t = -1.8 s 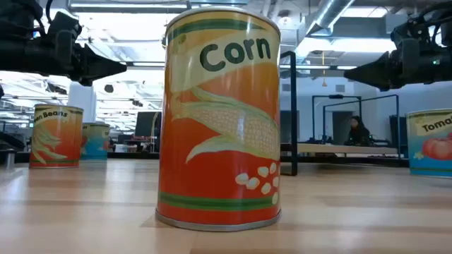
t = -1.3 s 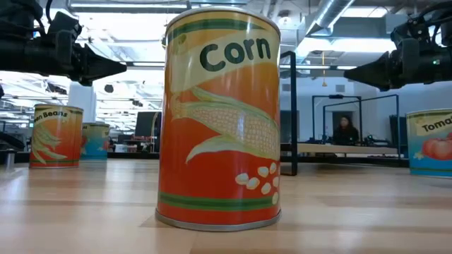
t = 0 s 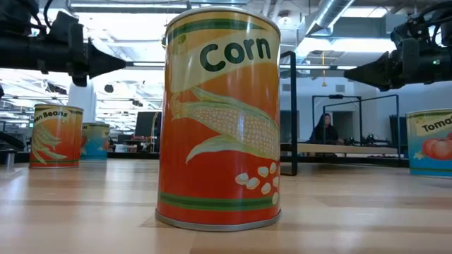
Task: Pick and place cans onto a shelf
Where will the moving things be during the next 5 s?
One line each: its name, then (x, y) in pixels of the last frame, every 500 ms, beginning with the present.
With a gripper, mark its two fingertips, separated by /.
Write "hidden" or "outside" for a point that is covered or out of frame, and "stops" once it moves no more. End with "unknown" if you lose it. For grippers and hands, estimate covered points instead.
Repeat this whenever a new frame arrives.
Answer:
robot's left gripper: (125, 65)/(125, 65) (126, 63)/(126, 63) (143, 93)/(143, 93) (165, 83)/(165, 83) (170, 80)/(170, 80) (170, 78)/(170, 78) (177, 84)/(177, 84) (200, 102)/(200, 102) (201, 113)/(202, 113) (203, 121)/(202, 124) (201, 128)/(201, 128)

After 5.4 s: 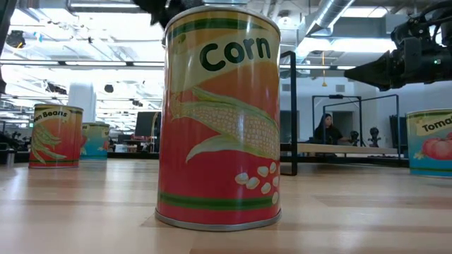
robot's left gripper: (213, 80)/(213, 80) (249, 52)/(249, 52) (264, 76)/(264, 76) (269, 76)/(269, 76) (263, 84)/(263, 84) (263, 91)/(263, 91) (269, 92)/(270, 92) (265, 75)/(268, 74) (241, 42)/(241, 42) (191, 49)/(191, 49) (185, 57)/(185, 57)

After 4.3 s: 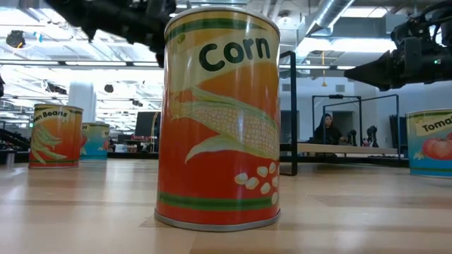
robot's left gripper: (204, 50)/(204, 50) (186, 47)/(186, 47) (180, 61)/(180, 61) (171, 61)/(171, 61) (171, 62)/(171, 62) (171, 62)/(171, 62) (171, 62)/(171, 62) (172, 65)/(172, 65) (172, 64)/(172, 64) (172, 65)/(172, 65) (171, 75)/(171, 75)
robot's right gripper: (345, 75)/(344, 76) (345, 75)/(344, 76) (345, 59)/(345, 60) (341, 46)/(341, 46) (362, 43)/(361, 43) outside outside outside outside outside outside

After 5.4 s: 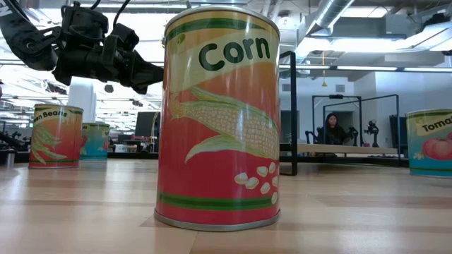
orange and yellow vegetable can: hidden hidden hidden (310, 87) (300, 99) (296, 112) (292, 119) (292, 121) stops
robot's right gripper: outside outside outside (325, 51)/(324, 51) (304, 78)/(304, 78) (297, 91)/(297, 91) (295, 99)/(295, 99) (295, 99)/(294, 99) (295, 100)/(293, 99) (303, 83)/(303, 83) (360, 75)/(360, 75)

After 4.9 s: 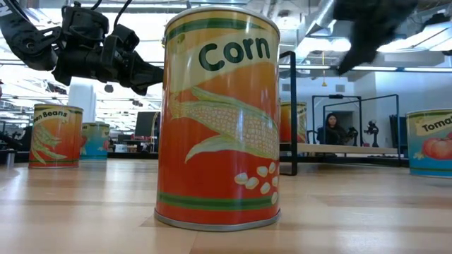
blue tomatoes can: (436, 143) (436, 143) (432, 143) (426, 143) (420, 143) (419, 141) (406, 122) (360, 111) (326, 119) (325, 122) (325, 125)
robot's right gripper: (337, 73)/(337, 73) (449, 93)/(446, 94) outside (440, 111)/(439, 111) (428, 103)/(426, 102) (415, 122)/(415, 117) (413, 94)/(413, 94) (339, 80)/(339, 80) (328, 103)/(328, 103) (329, 107)/(329, 107) (330, 107)/(329, 107)

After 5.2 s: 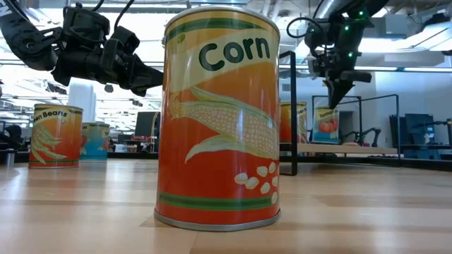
robot's left gripper: (170, 79)/(170, 79) (170, 79)/(170, 79) (170, 79)/(170, 79) (170, 79)/(170, 79) (170, 79)/(170, 79) (170, 79)/(170, 79) (170, 78)/(170, 78) (163, 62)/(163, 62) (170, 68)/(167, 68) (190, 91)/(184, 93) (205, 114)/(202, 116)
robot's right gripper: (330, 108)/(330, 108) (331, 108)/(331, 108) (331, 108)/(331, 108) (330, 115)/(329, 114) (330, 115)/(329, 114) (327, 108)/(323, 105) (317, 65)/(317, 65) outside outside outside outside

